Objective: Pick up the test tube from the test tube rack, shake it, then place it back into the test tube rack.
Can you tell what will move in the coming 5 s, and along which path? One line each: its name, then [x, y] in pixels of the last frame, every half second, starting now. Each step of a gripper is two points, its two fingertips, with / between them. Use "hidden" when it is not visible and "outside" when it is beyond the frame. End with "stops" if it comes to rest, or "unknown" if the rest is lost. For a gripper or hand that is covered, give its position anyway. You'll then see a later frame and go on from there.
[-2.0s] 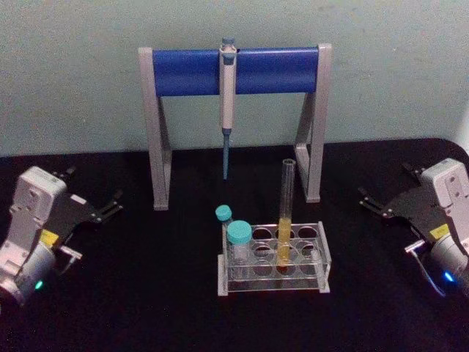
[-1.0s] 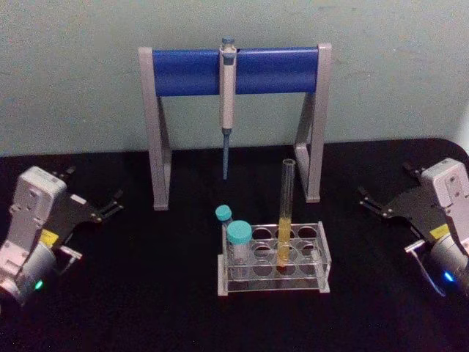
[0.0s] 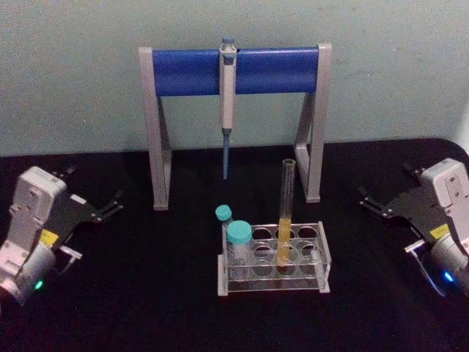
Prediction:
robot's right gripper: [364, 188]/[406, 165] [364, 188]/[406, 165] [365, 195]/[407, 172] [350, 210]/[392, 186] [319, 222]/[356, 197] [294, 217]/[327, 192] [275, 206]/[307, 182] [266, 203]/[297, 182] [265, 203]/[296, 182] [268, 200]/[293, 184] [276, 195]/[286, 189]

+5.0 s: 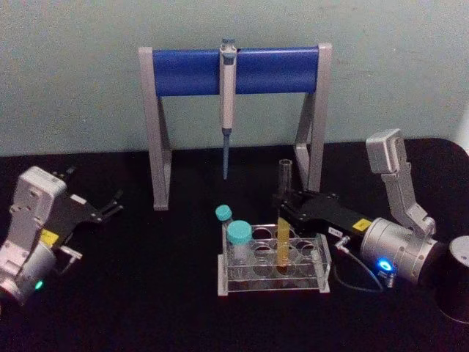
glass test tube with yellow liquid: [284, 216] [284, 214] [285, 210] [290, 197] [296, 176] [296, 159] [308, 156] [333, 170] [301, 191] [293, 165] [308, 159]
robot's right gripper: [276, 195]/[286, 189] [278, 195]/[285, 190] [279, 193]/[286, 188] [285, 181]/[293, 176] [292, 160]/[300, 154] [292, 143]/[301, 137] [302, 140]/[311, 135] [330, 153]/[338, 147] [298, 174]/[305, 167] [288, 149]/[297, 143] [304, 142]/[312, 137]

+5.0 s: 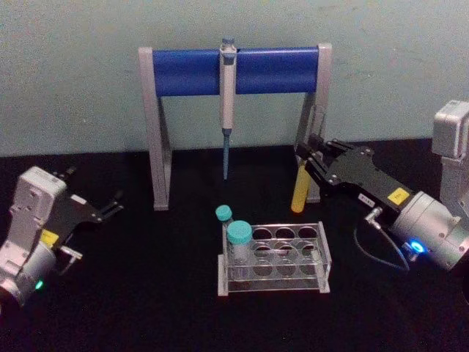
glass test tube with yellow liquid: [308, 159] [321, 165] [314, 183] [294, 189] [298, 176] [302, 163] [307, 164] [312, 175] [309, 188] [278, 186] [281, 158]
robot's right gripper: [304, 142]/[312, 137] [322, 144]/[330, 138] [314, 171]/[322, 164] [277, 173]/[284, 166] [271, 148]/[279, 142] [295, 140]/[303, 134] [303, 142]/[311, 136] [317, 148]/[326, 142] [305, 172]/[313, 165] [274, 170]/[282, 163] [277, 143]/[285, 137]

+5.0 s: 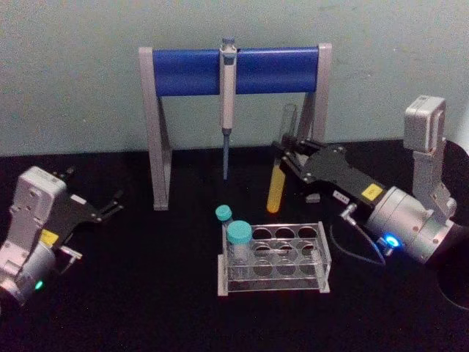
glass test tube with yellow liquid: [281, 158] [291, 157] [301, 156] [308, 158] [303, 169] [297, 181] [294, 190] [292, 197] [290, 205] [289, 215] [288, 219]
robot's right gripper: [277, 143]/[285, 137] [305, 136]/[313, 131] [308, 137]/[316, 131] [304, 142]/[312, 136] [298, 156]/[306, 150] [291, 166]/[299, 160] [290, 171]/[298, 165] [288, 179]/[295, 173] [286, 189]/[294, 183] [285, 199]/[292, 193] [283, 204]/[291, 198]

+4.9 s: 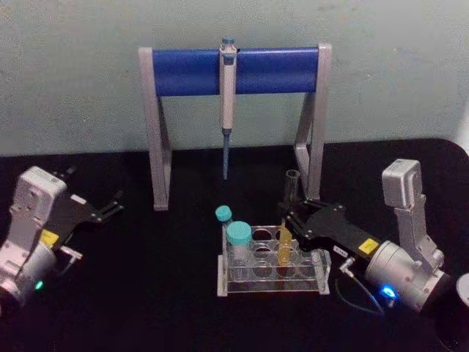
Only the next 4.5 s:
robot's right gripper: [283, 203]/[291, 198] [283, 204]/[291, 198] [275, 208]/[296, 193] [270, 213]/[302, 189] [287, 213]/[321, 187] [335, 209]/[376, 189] [341, 225]/[383, 210] [332, 239]/[372, 223] stops

